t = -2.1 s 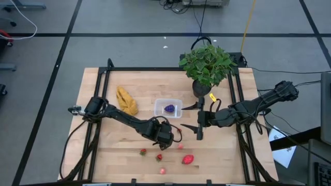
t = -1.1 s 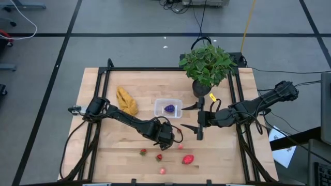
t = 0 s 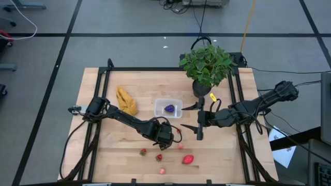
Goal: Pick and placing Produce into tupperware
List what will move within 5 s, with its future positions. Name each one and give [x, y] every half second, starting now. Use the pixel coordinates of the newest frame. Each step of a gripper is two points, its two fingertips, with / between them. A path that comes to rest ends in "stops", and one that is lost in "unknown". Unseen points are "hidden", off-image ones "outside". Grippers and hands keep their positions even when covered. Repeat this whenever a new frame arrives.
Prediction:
robot's left gripper: [160, 127]/[166, 139] [160, 126]/[166, 138] [161, 128]/[165, 136] [161, 128]/[165, 137] [161, 128]/[165, 137] [158, 111]/[163, 120] [159, 105]/[163, 113] stops

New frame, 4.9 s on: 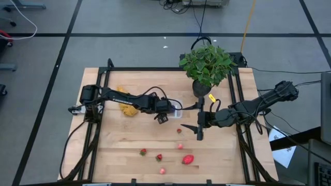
robot's left gripper: [160, 103]/[164, 111] [160, 103]/[164, 111] [160, 102]/[165, 112] [152, 98]/[157, 110] [140, 128]/[145, 141] [143, 145]/[151, 155] [138, 145]/[148, 152] [140, 146]/[149, 154] stops

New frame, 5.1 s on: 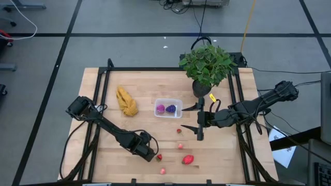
robot's left gripper: [141, 145]/[150, 154] [140, 146]/[150, 154] [139, 146]/[149, 154] [139, 146]/[149, 153] [140, 146]/[146, 151] [140, 146]/[145, 150] [140, 147]/[145, 150] [141, 145]/[146, 149] [139, 145]/[144, 149] [140, 145]/[144, 149] [138, 146]/[141, 151]

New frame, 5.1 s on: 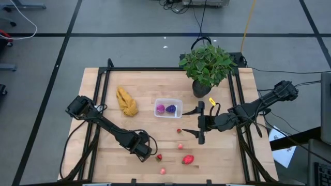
robot's left gripper: [138, 145]/[142, 150] [137, 148]/[140, 153] [137, 147]/[140, 153] [135, 147]/[139, 152] [135, 147]/[138, 152] [135, 147]/[138, 152] [136, 148]/[138, 151] [139, 146]/[141, 150] [143, 129]/[146, 134] [152, 108]/[154, 113] [163, 101]/[165, 106]
robot's right gripper: [182, 129]/[182, 115] [182, 129]/[182, 115] [182, 129]/[182, 115] [182, 129]/[182, 115] [182, 129]/[182, 115] [182, 129]/[182, 115] [182, 129]/[182, 115] [182, 129]/[182, 115] [182, 129]/[182, 115] [189, 122]/[190, 107] [195, 119]/[195, 105]

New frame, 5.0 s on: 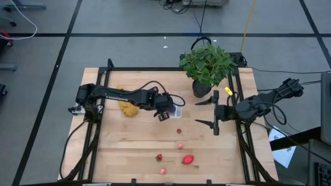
robot's left gripper: [163, 101]/[165, 106] [165, 107]/[167, 111] [164, 108]/[166, 112] [164, 108]/[166, 113] [164, 107]/[166, 114] [162, 108]/[164, 116] [162, 131]/[162, 140] [165, 135]/[167, 144] [170, 137]/[171, 145] [173, 132]/[175, 142] [175, 133]/[177, 143]

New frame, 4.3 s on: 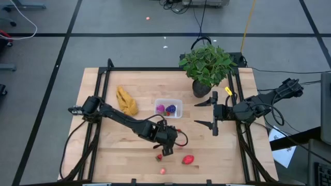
robot's left gripper: [172, 134]/[174, 142] [173, 131]/[175, 142] [176, 132]/[178, 142] [178, 130]/[177, 140] [179, 126]/[178, 137] [180, 128]/[177, 137] [180, 127]/[177, 137] [180, 126]/[177, 136] [180, 126]/[177, 136] [179, 128]/[177, 135] [179, 130]/[178, 134]

